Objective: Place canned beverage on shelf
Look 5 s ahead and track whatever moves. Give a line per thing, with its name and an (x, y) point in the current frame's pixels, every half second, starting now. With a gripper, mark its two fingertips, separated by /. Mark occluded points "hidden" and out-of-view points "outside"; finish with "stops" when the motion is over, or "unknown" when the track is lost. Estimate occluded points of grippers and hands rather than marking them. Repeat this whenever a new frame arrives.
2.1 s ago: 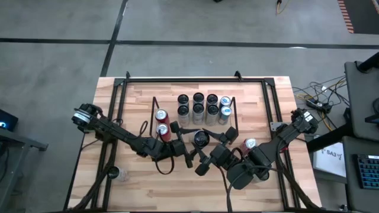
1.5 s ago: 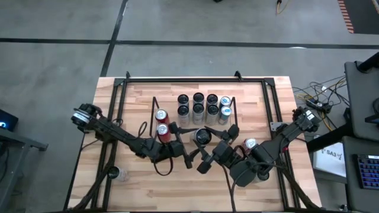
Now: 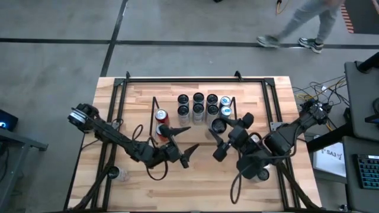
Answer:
robot's left gripper: (190, 128)/(199, 144) (168, 128)/(176, 145) (158, 122)/(165, 141) (157, 121)/(165, 139) stops
robot's right gripper: (210, 127)/(219, 117) (210, 131)/(218, 123) (207, 132)/(216, 126) (204, 129)/(213, 123) (207, 127)/(216, 122) (207, 127)/(216, 122) (208, 125)/(217, 120) (208, 125)/(217, 120) (207, 125)/(218, 120) stops

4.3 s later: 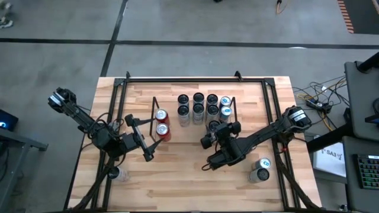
robot's left gripper: (156, 119)/(165, 136) (156, 119)/(165, 136) (156, 119)/(165, 136) (156, 119)/(165, 136) (156, 119)/(165, 136) (156, 119)/(165, 136) (156, 119)/(165, 136) (156, 119)/(165, 136) (157, 120)/(165, 137) (170, 140)/(174, 160) (156, 154)/(164, 171)
robot's right gripper: (207, 125)/(218, 119) (207, 124)/(219, 118) (209, 122)/(222, 116) (204, 126)/(216, 116) (225, 121)/(226, 121) (223, 131)/(223, 131) (219, 132)/(219, 132) (216, 130)/(216, 130) (217, 134)/(217, 134) (216, 153)/(216, 153) (216, 157)/(216, 157)

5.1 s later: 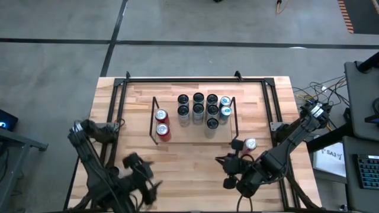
robot's left gripper: (154, 162)/(162, 179) (153, 186)/(158, 204) (144, 181)/(149, 197) (115, 173)/(124, 184) (106, 166)/(118, 174) (107, 170)/(119, 176) (109, 169)/(121, 175) (110, 169)/(123, 176) (111, 170)/(124, 177) (114, 170)/(123, 175) (114, 172)/(123, 177)

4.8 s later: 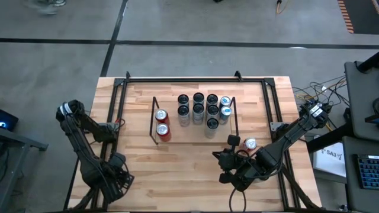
silver can with black lid: hidden (124, 175) (130, 175) (141, 172) (154, 170) (162, 169) hidden hidden hidden hidden hidden
robot's left gripper: (114, 172)/(123, 176) (118, 171)/(127, 177) (121, 170)/(130, 176) (132, 167)/(140, 173) (144, 162)/(150, 170) (155, 161)/(161, 171) (176, 153)/(178, 166) (184, 136)/(185, 148) (186, 128)/(186, 140) (186, 127)/(185, 137) (185, 126)/(184, 137)
robot's right gripper: (213, 153)/(213, 153) (213, 153)/(213, 153) (213, 153)/(213, 153) (213, 154)/(213, 154) (214, 156)/(214, 156) (219, 160)/(219, 160) (224, 166)/(224, 166) stops

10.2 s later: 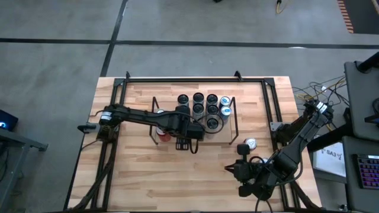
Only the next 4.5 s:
robot's left gripper: (186, 121)/(186, 134) (187, 121)/(186, 134) (187, 119)/(186, 134) (187, 118)/(186, 132) (187, 118)/(187, 132) (187, 118)/(187, 132) (188, 118)/(188, 133) (188, 118)/(188, 133) (188, 115)/(187, 132) (184, 107)/(188, 125)

